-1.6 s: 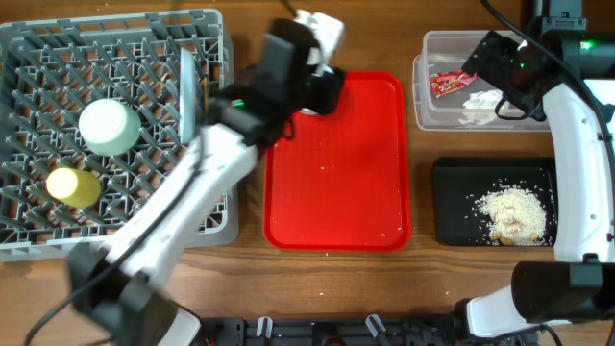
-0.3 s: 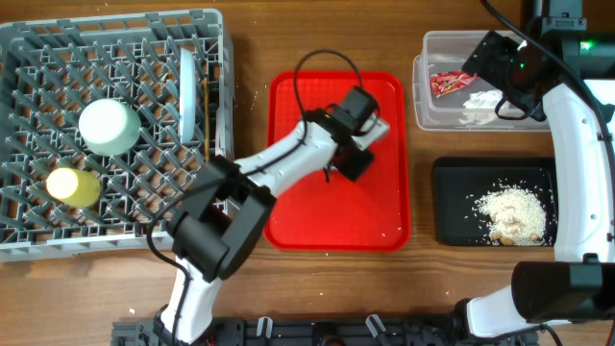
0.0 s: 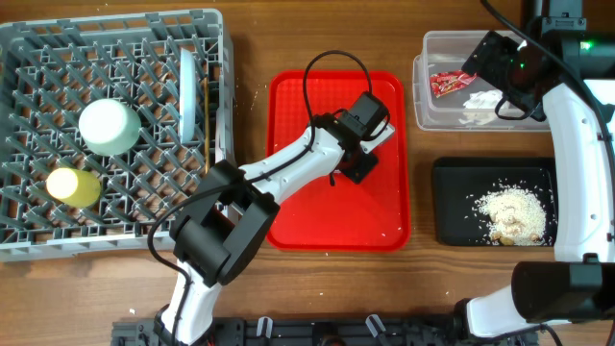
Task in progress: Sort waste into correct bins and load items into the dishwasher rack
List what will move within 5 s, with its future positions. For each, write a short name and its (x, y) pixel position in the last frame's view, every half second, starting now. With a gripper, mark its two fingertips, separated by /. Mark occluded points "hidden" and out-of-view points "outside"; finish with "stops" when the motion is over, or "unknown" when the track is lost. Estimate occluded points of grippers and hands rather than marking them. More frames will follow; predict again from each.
light blue bowl: hidden hidden (285, 88) (146, 46) (57, 67) (38, 92) (33, 109) (32, 121) (32, 127) (33, 129) hidden
robot's left gripper: (359, 165)/(359, 165) (377, 136)/(377, 136) (313, 69)/(313, 69) (158, 27)/(158, 27) (58, 47)/(58, 47) (36, 83)/(36, 83) (19, 127)/(3, 106) outside (23, 99)/(23, 99) (30, 118)/(30, 118) (3, 157)/(4, 155)

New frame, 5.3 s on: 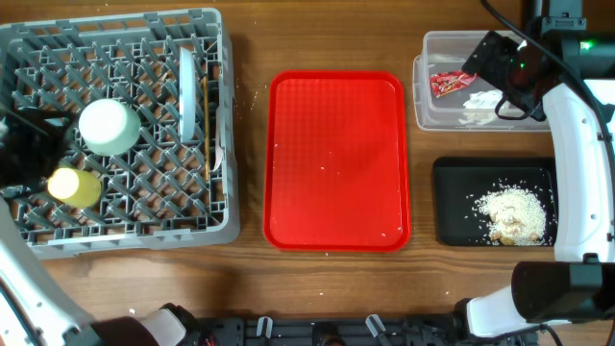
robot's left gripper: (69, 135)/(75, 117) (120, 182)/(149, 148) (124, 194)/(157, 159) (190, 197)/(234, 198) (184, 183)/(230, 191) (155, 186)/(201, 180) (149, 187)/(197, 180) stops
robot's right gripper: (477, 66)/(525, 97) (477, 66)/(525, 97) (477, 66)/(525, 97) (478, 66)/(525, 97) (477, 66)/(525, 97) (477, 66)/(525, 97) (477, 66)/(525, 97) (477, 66)/(525, 97) (527, 59)/(582, 100) (515, 104)/(573, 128) (434, 172)/(480, 166)

